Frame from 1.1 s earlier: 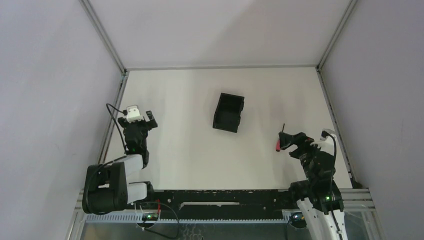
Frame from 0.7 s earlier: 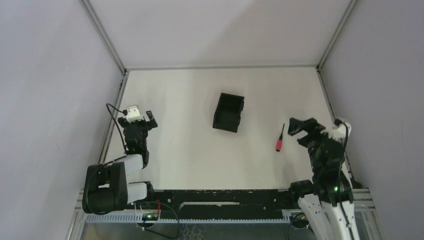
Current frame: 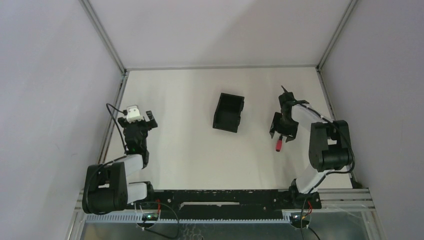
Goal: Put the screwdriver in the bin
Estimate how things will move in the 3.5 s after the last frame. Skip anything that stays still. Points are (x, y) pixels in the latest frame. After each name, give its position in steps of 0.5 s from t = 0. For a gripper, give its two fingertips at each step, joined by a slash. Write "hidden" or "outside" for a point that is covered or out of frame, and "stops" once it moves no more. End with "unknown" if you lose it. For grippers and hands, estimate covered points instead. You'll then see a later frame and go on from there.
red-handled screwdriver: (280, 139) (277, 128) (276, 108) (232, 102) (230, 112) (229, 117) stops
right gripper: (272, 137)/(287, 141) (275, 127)/(280, 129) (273, 109)/(278, 110) (229, 104)/(235, 103) (227, 113)/(233, 112) (225, 114)/(236, 112) (235, 106)/(247, 105) (262, 136)/(274, 138)

